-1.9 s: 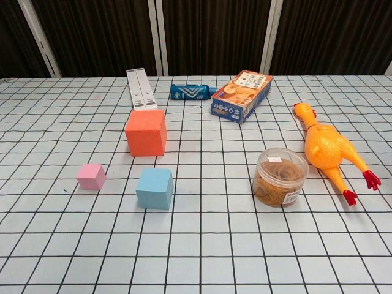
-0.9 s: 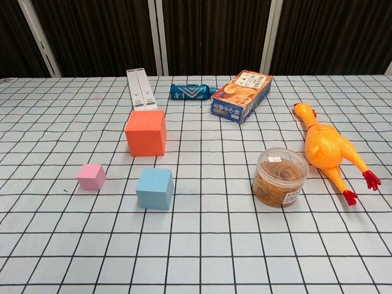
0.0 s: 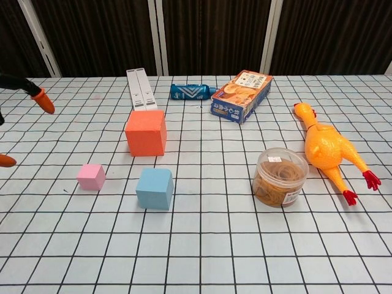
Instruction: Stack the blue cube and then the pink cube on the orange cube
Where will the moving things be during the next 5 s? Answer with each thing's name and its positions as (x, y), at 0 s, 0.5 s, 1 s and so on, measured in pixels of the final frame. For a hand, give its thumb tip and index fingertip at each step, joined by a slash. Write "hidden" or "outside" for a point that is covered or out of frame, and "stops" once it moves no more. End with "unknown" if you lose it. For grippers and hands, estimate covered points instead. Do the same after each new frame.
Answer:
blue cube: (155, 189) (155, 189) (155, 189) (155, 189) (155, 189) (155, 189) (155, 189) (155, 189) (155, 189) (154, 184) (145, 155)
robot hand with orange fingertips: (15, 163)/(53, 112) (78, 185)/(109, 137) (116, 191)/(137, 151) (130, 192)/(147, 155) (138, 193)/(153, 157) (141, 198)/(153, 162) (144, 197)/(155, 163) (149, 198)/(158, 165) (151, 199)/(159, 168) (150, 193)/(158, 164) (140, 163)/(147, 134)

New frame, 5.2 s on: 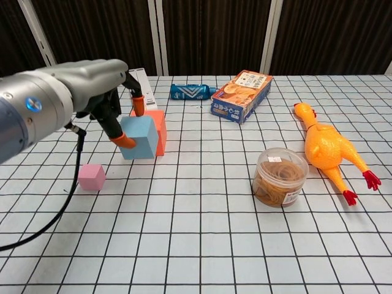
blue cube: (139, 137) (120, 103) (115, 96) (127, 102) (135, 102) (137, 104) (136, 106) (137, 106) (140, 106) (140, 106) (136, 106)
robot hand with orange fingertips: (134, 145)/(140, 116) (117, 108)/(120, 82) (114, 100)/(115, 76) (126, 105)/(127, 83) (134, 106)/(137, 84) (136, 107)/(138, 85) (135, 109)/(137, 87) (137, 109)/(139, 87) (140, 109)/(142, 88) (140, 110)/(143, 89) (136, 109)/(138, 88)

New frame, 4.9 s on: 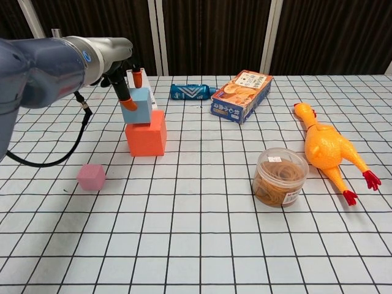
robot hand with orange fingertips: (135, 108)/(138, 88) (136, 110)/(139, 88) (137, 111)/(141, 89) (129, 98)/(135, 73) (58, 89)/(71, 61) (32, 168)/(48, 144) (58, 181)/(73, 155) (75, 181)/(88, 159) (84, 183)/(95, 164) stops

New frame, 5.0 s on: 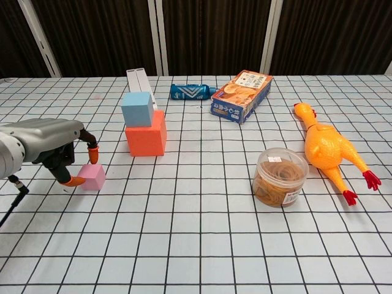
pink cube: (91, 177) (91, 177) (91, 177) (91, 177) (91, 173) (92, 159) (103, 111) (117, 82) (127, 82) (128, 87) (131, 89)
robot hand with orange fingertips: (85, 180)/(94, 164) (84, 179)/(93, 164) (83, 179)/(93, 164) (84, 180)/(95, 163) (84, 177)/(94, 161) (84, 162)/(94, 146) (96, 113)/(104, 98) (112, 83)/(117, 68) (123, 83)/(127, 68) (124, 88)/(127, 74) (127, 90)/(129, 75)

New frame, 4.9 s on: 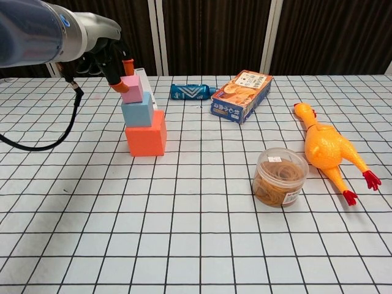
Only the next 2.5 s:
robot hand with orange fingertips: (127, 90)/(130, 76) (126, 88)/(128, 73) (128, 88)/(131, 75) (127, 89)/(132, 71) (112, 72)/(120, 50) (90, 44)/(100, 21)

